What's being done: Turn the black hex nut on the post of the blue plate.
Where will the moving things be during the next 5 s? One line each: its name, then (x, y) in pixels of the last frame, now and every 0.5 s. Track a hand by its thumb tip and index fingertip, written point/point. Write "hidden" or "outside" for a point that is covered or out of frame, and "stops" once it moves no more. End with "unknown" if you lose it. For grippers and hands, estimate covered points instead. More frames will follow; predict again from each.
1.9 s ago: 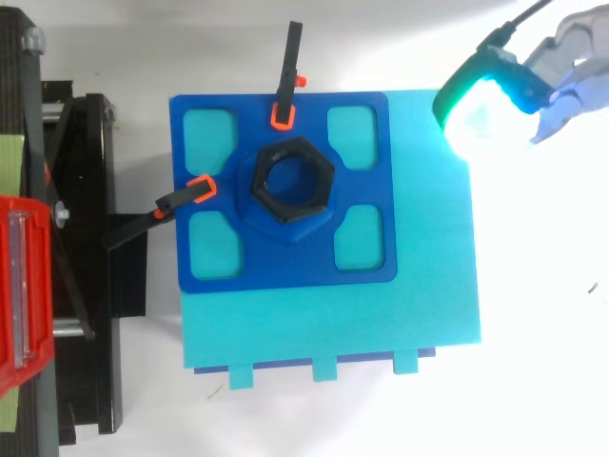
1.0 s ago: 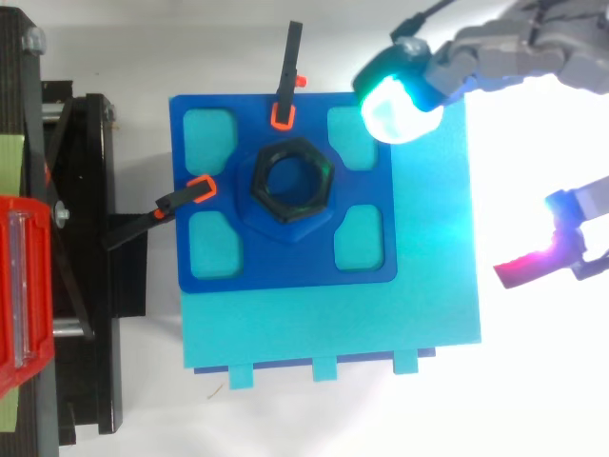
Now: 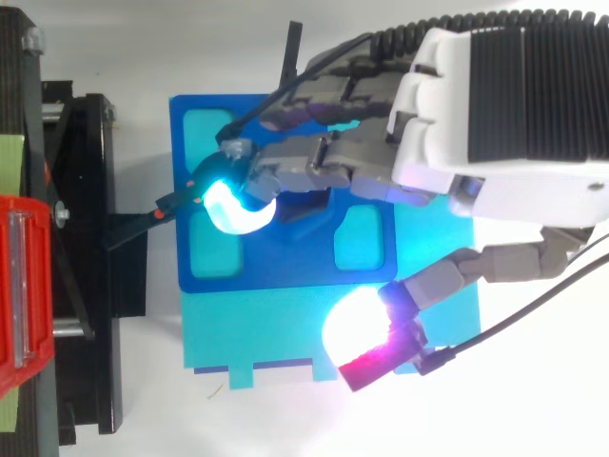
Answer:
five-fingered robot hand: (338, 349)/(226, 214) (313, 345)/(203, 224) (314, 319)/(203, 208) (323, 301)/(210, 195) (329, 288)/(219, 183) (336, 275)/(227, 171) (343, 263)/(236, 159) (368, 244)/(263, 140) (394, 226)/(290, 120) (423, 222)/(310, 105) (370, 260)/(254, 143)

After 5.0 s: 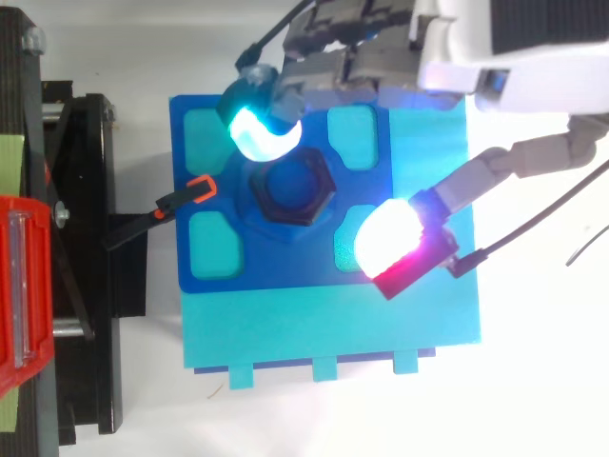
five-fingered robot hand: (370, 260)/(254, 143) (316, 305)/(209, 198) (321, 310)/(211, 206) (329, 305)/(216, 204) (340, 285)/(226, 186) (347, 272)/(231, 175) (360, 257)/(242, 158) (372, 245)/(258, 141) (388, 242)/(275, 135) (397, 240)/(282, 127) (371, 271)/(250, 160)

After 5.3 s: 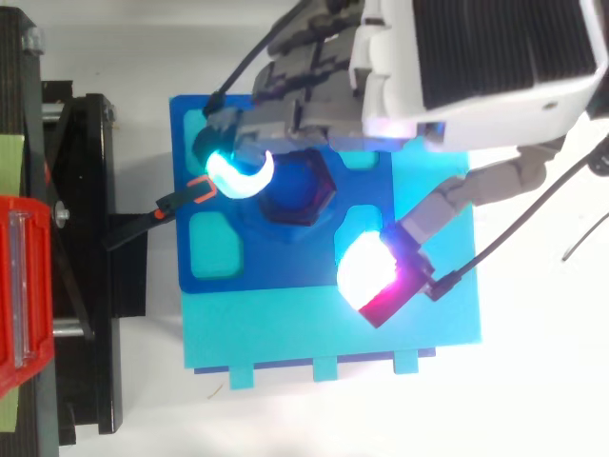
five-fingered robot hand: (355, 290)/(231, 180) (344, 305)/(223, 199) (349, 288)/(227, 190) (359, 266)/(237, 172) (370, 249)/(248, 155) (382, 241)/(261, 143) (399, 236)/(277, 135) (422, 236)/(299, 134) (442, 243)/(315, 142) (449, 256)/(318, 153) (428, 295)/(288, 184)

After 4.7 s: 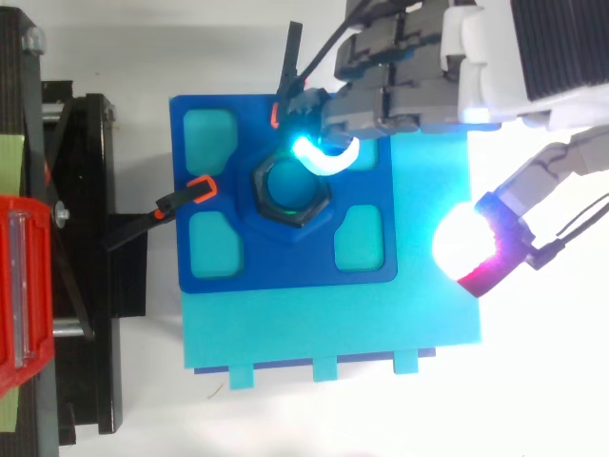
five-fingered robot hand: (452, 262)/(319, 158) (407, 325)/(262, 207) (376, 353)/(236, 238) (359, 348)/(229, 242) (364, 330)/(237, 227) (368, 309)/(243, 211) (372, 292)/(247, 202) (372, 290)/(248, 203) (368, 303)/(247, 215) (360, 292)/(242, 204) (352, 281)/(236, 192)

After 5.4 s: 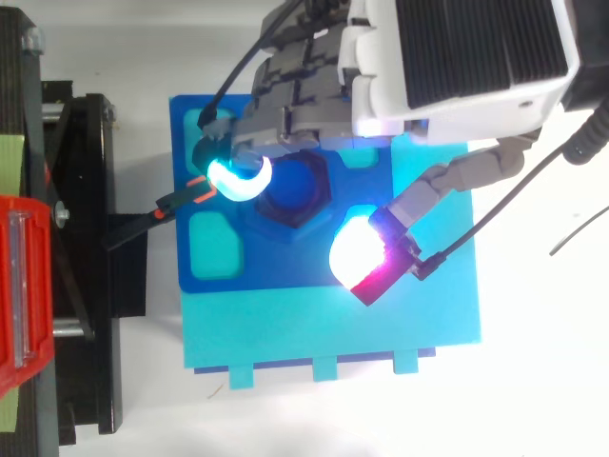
five-fingered robot hand: (346, 272)/(232, 184) (345, 270)/(232, 181) (344, 268)/(231, 179) (347, 264)/(232, 176) (358, 244)/(242, 158) (371, 230)/(257, 143) (384, 235)/(268, 148) (412, 236)/(292, 149) (444, 241)/(326, 156) (457, 266)/(331, 158) (347, 326)/(223, 216)

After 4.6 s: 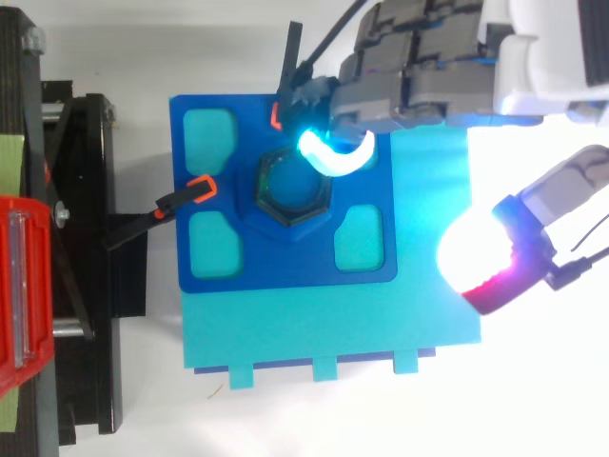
five-fingered robot hand: (458, 273)/(328, 157) (319, 339)/(197, 231) (327, 324)/(217, 233) (339, 294)/(227, 206) (355, 254)/(236, 168) (368, 234)/(249, 147) (351, 277)/(231, 187) (334, 319)/(214, 227) (323, 350)/(203, 257) (332, 333)/(216, 246) (339, 311)/(222, 227)

